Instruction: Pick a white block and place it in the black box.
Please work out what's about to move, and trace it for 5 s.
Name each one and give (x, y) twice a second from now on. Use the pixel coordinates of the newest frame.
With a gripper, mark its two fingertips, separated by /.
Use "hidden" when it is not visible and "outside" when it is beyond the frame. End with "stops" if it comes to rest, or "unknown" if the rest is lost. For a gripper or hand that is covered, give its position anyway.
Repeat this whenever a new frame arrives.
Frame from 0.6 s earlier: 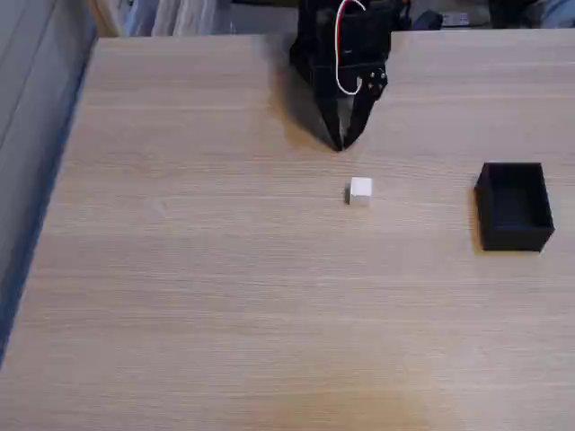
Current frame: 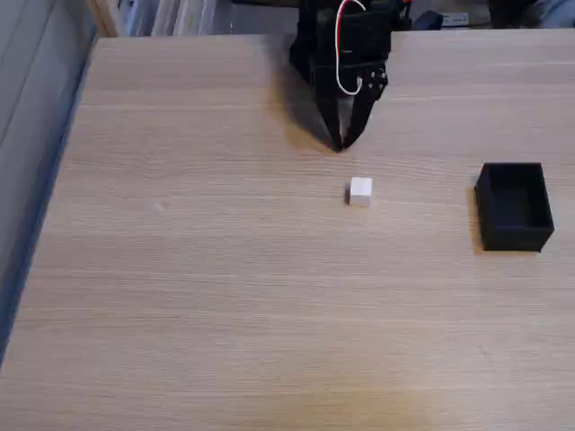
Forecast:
white block: (360, 191) (360, 191) (360, 191) (360, 191) (360, 191) (360, 191) (360, 191) (360, 191) (360, 191) (355, 192) (396, 172)
gripper: (344, 148)/(344, 148) (344, 148)/(344, 148) (341, 148)/(341, 148) (340, 148)/(340, 148) (345, 141)/(346, 141) (352, 139)/(390, 133) (352, 162)/(392, 157) (348, 182)/(388, 177) (346, 197)/(385, 193) (346, 201)/(361, 200) (377, 188)/(392, 185)

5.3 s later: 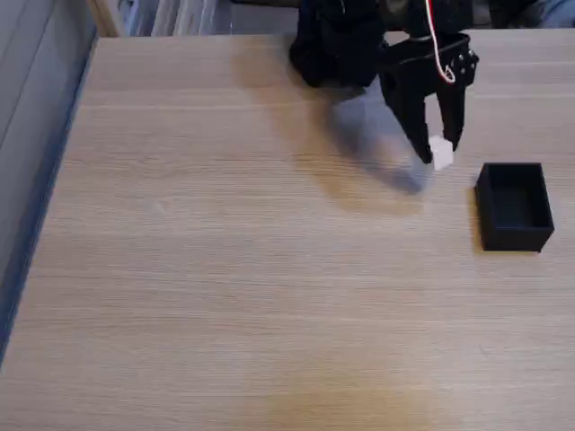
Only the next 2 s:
white block: (440, 153) (510, 164) (509, 195) (513, 214) (517, 219)
gripper: (433, 164)/(446, 158) (510, 176)/(522, 167) (520, 194)/(532, 184) (520, 191)/(531, 183) (399, 178)/(399, 178)

